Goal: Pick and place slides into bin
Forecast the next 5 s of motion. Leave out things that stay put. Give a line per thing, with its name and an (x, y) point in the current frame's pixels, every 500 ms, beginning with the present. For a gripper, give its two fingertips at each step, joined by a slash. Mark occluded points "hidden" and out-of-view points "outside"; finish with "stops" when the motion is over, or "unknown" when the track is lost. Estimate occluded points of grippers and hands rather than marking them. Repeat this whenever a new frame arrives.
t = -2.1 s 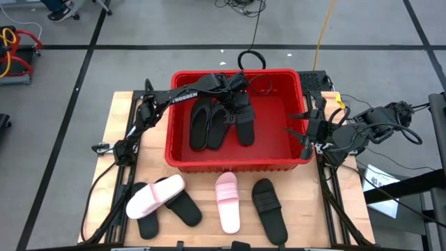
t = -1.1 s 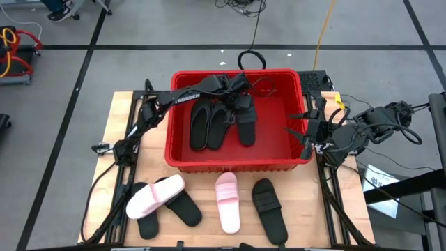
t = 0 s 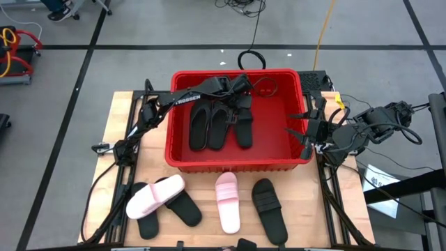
robot's left gripper: (242, 107)/(241, 111) (244, 106)/(244, 110) (246, 105)/(246, 110) (234, 109)/(234, 114) (231, 120)/(231, 126) (232, 129)/(231, 134) (231, 143)/(230, 149) (225, 156)/(224, 162) (222, 157)/(221, 163) (215, 159)/(214, 165) (195, 170)/(195, 176)
robot's right gripper: (284, 128)/(287, 117) (284, 128)/(287, 118) (287, 158)/(284, 148) (293, 188)/(287, 180) (306, 217)/(298, 209) (303, 228)/(296, 219) (289, 225)/(284, 216) (279, 220)/(276, 211) (277, 217)/(274, 209) stops

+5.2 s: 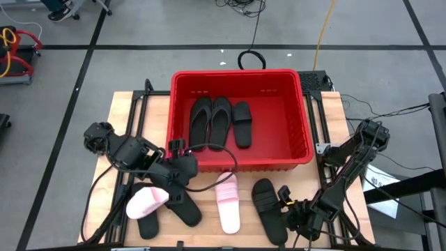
black ribbed slide sandal: (270, 211) (270, 208) (270, 208) (271, 205) (273, 205) (280, 206) (286, 205) stops
robot's left gripper: (195, 170)/(195, 175) (196, 167)/(197, 172) (198, 168)/(199, 173) (199, 168)/(200, 174) (199, 167)/(200, 173) (199, 167)/(200, 173) (199, 167)/(200, 173) (193, 170)/(194, 175) (183, 189)/(185, 194) (156, 215)/(159, 218) (146, 216)/(150, 218)
robot's right gripper: (277, 215)/(273, 208) (274, 206)/(271, 199) (273, 203)/(271, 197) (271, 198)/(271, 197) (270, 197)/(270, 197) (285, 197)/(285, 197) (288, 199)/(287, 196) (291, 205)/(288, 196) (294, 211)/(290, 203) (293, 214)/(291, 210) (292, 216)/(291, 213)

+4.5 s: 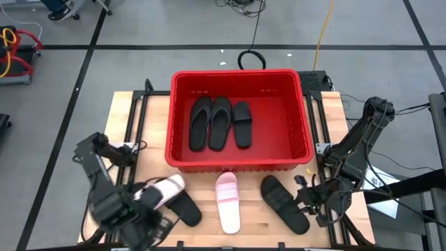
pink slide sandal: (155, 197) (155, 197) (155, 195) (155, 189) (155, 189) (155, 189) (155, 189) (155, 189) (156, 189) (158, 189) (161, 189)
robot's left gripper: (156, 215)/(159, 218) (146, 216)/(150, 218) (147, 207)/(151, 209) (147, 198)/(150, 201) (149, 196)/(153, 198) (143, 194)/(147, 195) (139, 195)/(143, 197) (136, 201)/(140, 202) (138, 197)/(142, 199) (140, 199)/(144, 200) (153, 197)/(155, 198)

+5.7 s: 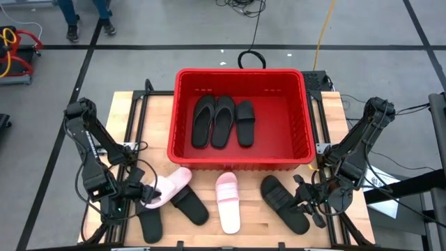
pink slide sandal: (167, 188) (167, 187) (166, 185) (163, 179) (162, 174) stops
black slide sandal: (186, 201) (186, 201) (183, 201) (176, 203) (171, 204) stops
robot's left gripper: (160, 191)/(162, 192) (160, 188)/(162, 189) (161, 188)/(161, 188) (148, 175)/(148, 175) (146, 160)/(146, 160) (152, 178)/(152, 178) (163, 203)/(163, 203) (165, 203)/(165, 203) (165, 199)/(166, 206) (157, 207)/(157, 214) (146, 208)/(146, 214)

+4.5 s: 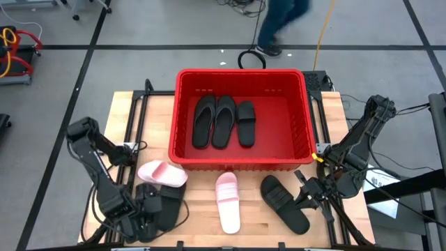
black ribbed slide sandal: (146, 213) (146, 213) (146, 213) (146, 213) (146, 212) (145, 209) (145, 205) (146, 204) (148, 213) (159, 220) (184, 198)
robot's left gripper: (157, 207)/(157, 214) (146, 208)/(146, 214) (145, 208)/(146, 214) (146, 205)/(146, 211) (146, 204)/(146, 210) (145, 197)/(146, 202) (140, 190)/(142, 195) (140, 187)/(141, 189) (143, 194)/(143, 195) (152, 211)/(152, 211) (186, 183)/(186, 183)
robot's right gripper: (292, 210)/(292, 210) (292, 210)/(292, 210) (292, 210)/(292, 210) (292, 210)/(292, 210) (292, 210)/(292, 210) (291, 209)/(291, 209) (290, 207)/(290, 207) (289, 206)/(289, 206) (289, 204)/(289, 204) (287, 194)/(287, 194) (289, 179)/(289, 179)

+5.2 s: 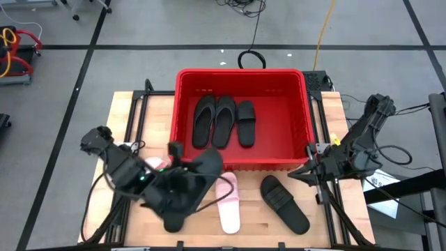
black ribbed slide sandal: (196, 183) (220, 151) (238, 136) (248, 119) (259, 102) (257, 105) (258, 106) (258, 106) (261, 104) (261, 103) (268, 101)
robot's left gripper: (200, 164)/(200, 164) (223, 139)/(223, 139) (237, 118)/(237, 118) (252, 92)/(252, 92) (257, 88)/(257, 88) (256, 89)/(256, 89) (257, 93)/(257, 93) (258, 95)/(258, 95) (259, 97)/(259, 97) (258, 93)/(259, 97) (251, 88)/(254, 93)
robot's right gripper: (290, 175)/(290, 174) (276, 150)/(276, 142) (271, 146)/(270, 137) (285, 139)/(284, 129) (285, 119)/(289, 110) (270, 110)/(275, 103) (264, 108)/(269, 101) (265, 102)/(270, 96) (269, 98)/(269, 97) (269, 97)/(269, 97) (274, 95)/(274, 95)

